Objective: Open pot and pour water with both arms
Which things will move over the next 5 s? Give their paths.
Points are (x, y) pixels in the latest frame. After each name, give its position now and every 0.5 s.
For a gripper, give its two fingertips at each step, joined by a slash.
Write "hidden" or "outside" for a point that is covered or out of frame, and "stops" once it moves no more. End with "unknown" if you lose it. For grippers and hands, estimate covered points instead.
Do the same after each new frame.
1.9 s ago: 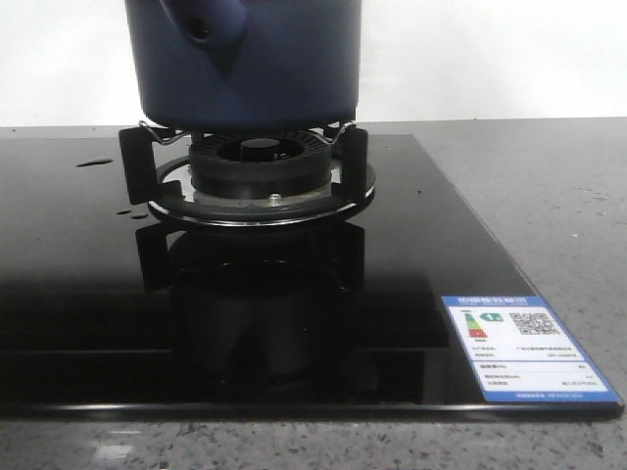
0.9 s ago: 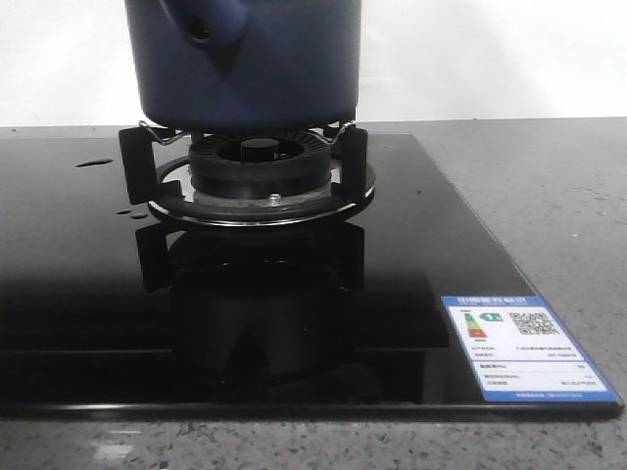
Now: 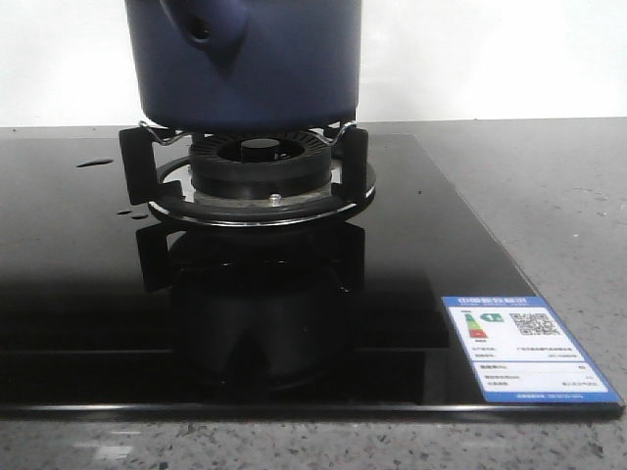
light blue ribbed cup: hidden (623, 98) (620, 111) (617, 128) (615, 138) stops
right gripper: outside (602, 108)/(607, 90) (607, 86)/(613, 79) (614, 58)/(621, 65) (617, 41)/(625, 57) outside outside outside outside outside outside

